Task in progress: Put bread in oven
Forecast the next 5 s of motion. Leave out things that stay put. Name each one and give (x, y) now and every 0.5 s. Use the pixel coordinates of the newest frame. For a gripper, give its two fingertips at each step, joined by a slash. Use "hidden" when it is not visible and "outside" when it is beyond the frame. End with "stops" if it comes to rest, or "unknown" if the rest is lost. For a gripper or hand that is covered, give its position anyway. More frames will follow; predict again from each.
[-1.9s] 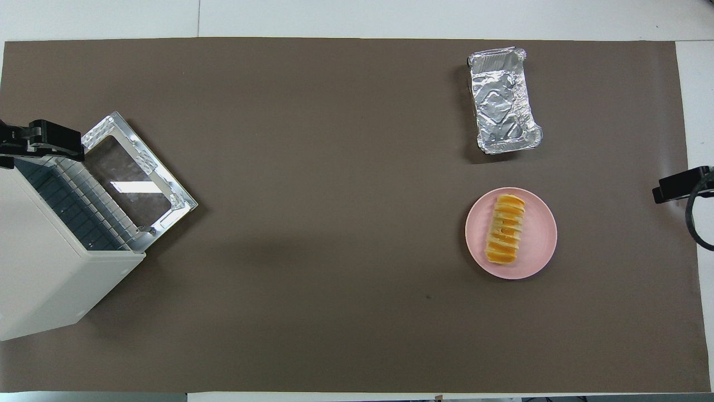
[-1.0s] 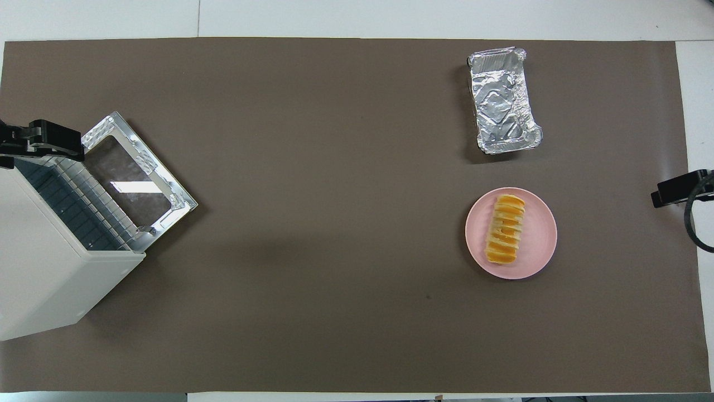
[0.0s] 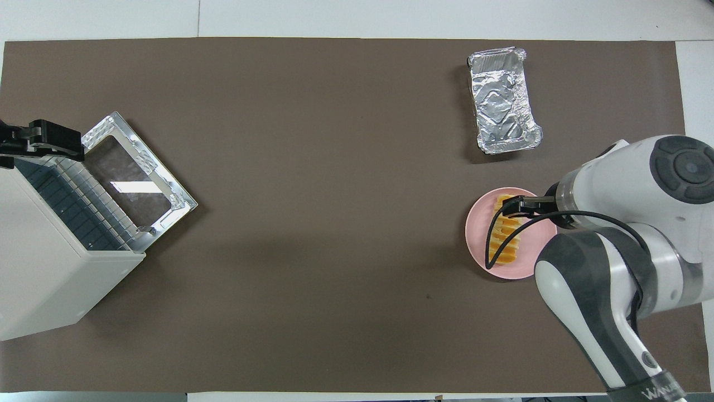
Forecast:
ridged golden bread: (505, 229) (505, 229) (505, 229) (505, 229) (503, 229) (502, 228) (504, 223) (528, 180) (530, 133) (521, 111) (508, 108)
robot's right gripper: (561, 215)/(513, 213) (532, 209)/(490, 202) (521, 224)/(481, 217) (522, 227)/(482, 219) (515, 227)/(487, 221) (504, 224)/(496, 223) (507, 218)/(502, 217) (532, 177)/(526, 177) (538, 129)/(532, 130) (521, 106)/(516, 108) (507, 102)/(502, 103)

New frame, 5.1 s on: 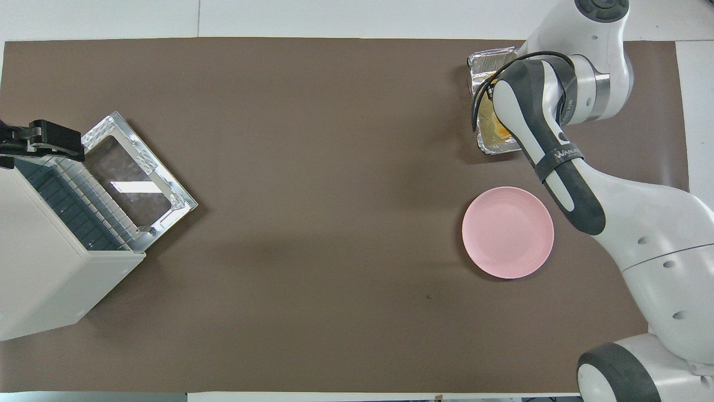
ridged golden bread: (505, 107) (503, 106) (502, 106) (501, 106) (503, 106) (504, 106) (481, 117) (420, 132) (338, 169) (314, 206) (317, 212)
aluminium foil tray: (502, 100) (506, 100) (503, 100) (503, 100) (505, 100) (505, 101) (480, 112) (418, 127) (335, 164) (306, 202) (310, 209)
robot's left gripper: (75, 152)/(8, 160) (75, 152)/(8, 160) (75, 152)/(8, 160) (75, 152)/(8, 160) (75, 152)/(8, 160) (75, 152)/(8, 160) (75, 152)/(8, 160) (75, 152)/(8, 160) (75, 152)/(8, 160) (109, 153)/(43, 158) (173, 166)/(112, 167)
robot's right gripper: (505, 101)/(500, 102) (502, 97)/(486, 100) (538, 91)/(499, 101) (559, 91)/(523, 100) (542, 96)/(522, 100) (526, 100)/(525, 100) (513, 109)/(512, 109) (438, 128)/(437, 128) (367, 162)/(366, 162) (337, 198)/(336, 198) (346, 203)/(328, 204)

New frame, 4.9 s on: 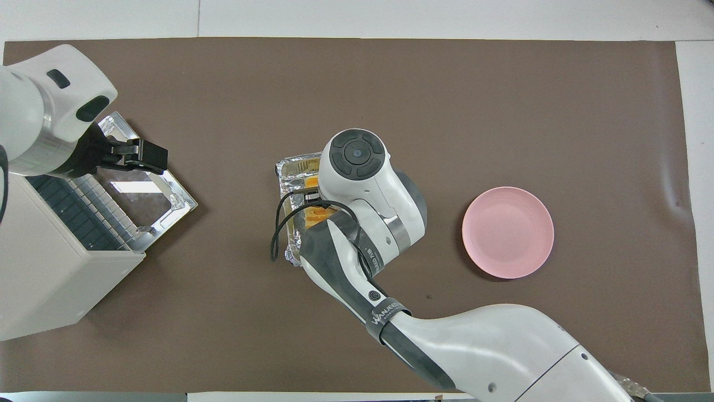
ridged golden bread: (317, 212) (318, 212) (318, 212) (318, 212) (318, 212) (318, 212) (306, 205) (204, 171) (134, 185) (104, 193) (82, 205)
aluminium foil tray: (310, 209) (310, 209) (310, 209) (310, 209) (310, 209) (310, 209) (298, 203) (197, 174) (127, 186) (92, 193) (72, 203)
robot's left gripper: (156, 165)/(94, 165) (206, 163)/(151, 166) (315, 177)/(270, 186) (351, 178)/(316, 184) (346, 184)/(319, 188) (346, 197)/(336, 198) (319, 191)/(319, 191) (217, 142)/(217, 142) (142, 160)/(141, 160) (113, 166)/(112, 167) (94, 182)/(93, 182)
robot's right gripper: (341, 202)/(333, 203) (378, 188)/(338, 187) (467, 146)/(424, 142) (573, 128)/(528, 127) (638, 137)/(586, 139) (676, 156)/(616, 158) (675, 163)/(616, 164) (676, 163)/(616, 164) (676, 163)/(616, 164) (680, 165)/(620, 165) outside/(651, 164)

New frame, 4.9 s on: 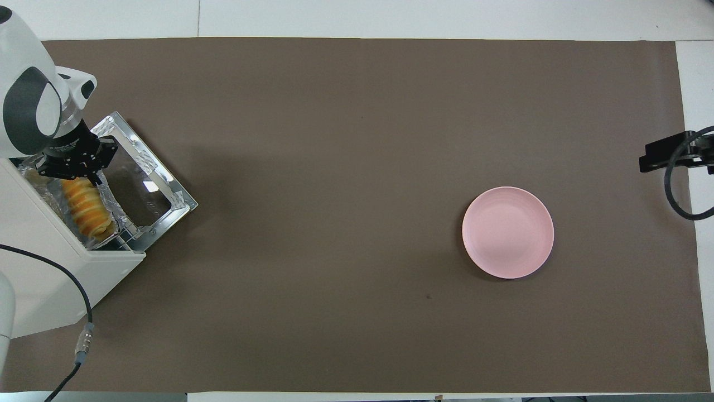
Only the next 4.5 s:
robot's left gripper: (95, 180)/(94, 180) (78, 190)/(78, 191) (84, 180)/(64, 189) (120, 143)/(72, 164) (86, 125)/(32, 141) (13, 124)/outside (68, 146)/(6, 156) (105, 180)/(46, 185) (115, 186)/(53, 186) (115, 184)/(53, 185)
robot's right gripper: (709, 166)/(645, 164) outside/(686, 198) outside/(668, 192) stops

